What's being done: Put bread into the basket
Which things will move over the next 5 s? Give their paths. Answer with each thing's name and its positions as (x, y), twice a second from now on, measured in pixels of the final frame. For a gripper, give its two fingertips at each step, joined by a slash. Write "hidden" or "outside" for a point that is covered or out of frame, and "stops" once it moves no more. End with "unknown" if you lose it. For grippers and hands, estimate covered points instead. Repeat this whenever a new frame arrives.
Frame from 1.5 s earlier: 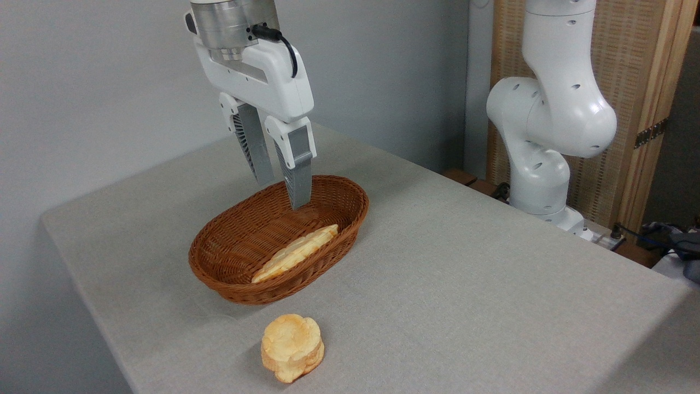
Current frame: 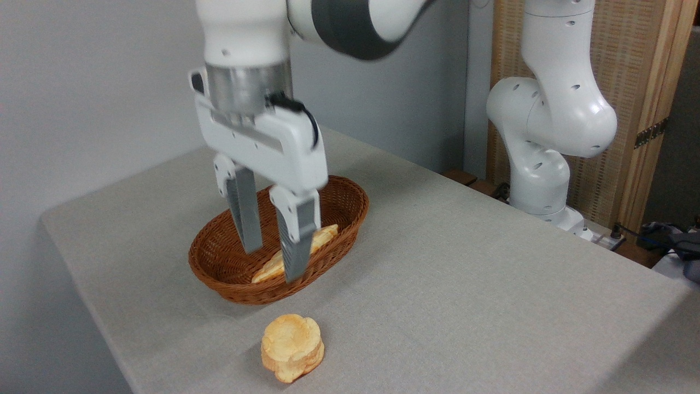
round golden bread piece: (292, 347) (292, 347) (292, 347) (291, 348) (291, 350) (292, 351) (286, 317) (271, 231) (259, 208) (255, 202) (248, 237)
robot gripper: (252, 252)/(294, 280) (272, 304)/(313, 337) (274, 320)/(311, 353) (277, 325)/(312, 361) (279, 328)/(312, 365) (280, 329)/(308, 362) (276, 296)/(300, 325) (262, 211)/(285, 235) (250, 191)/(272, 212) (244, 184)/(270, 206) (246, 185)/(279, 207)

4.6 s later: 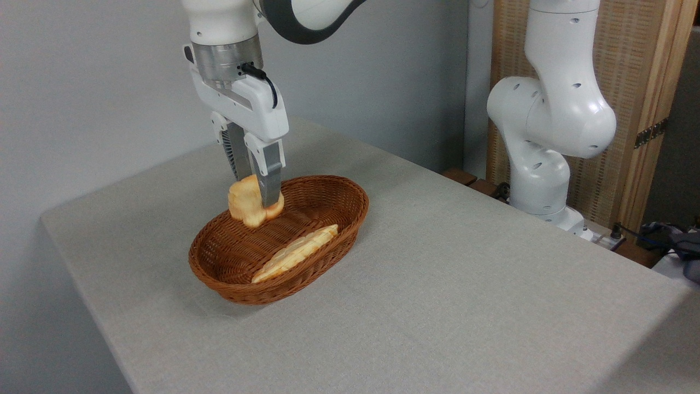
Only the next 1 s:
round golden bread piece: (255, 201) (250, 239) (254, 245)
robot gripper: (243, 183)/(270, 206) (247, 185)/(281, 206) (251, 182)/(292, 205)

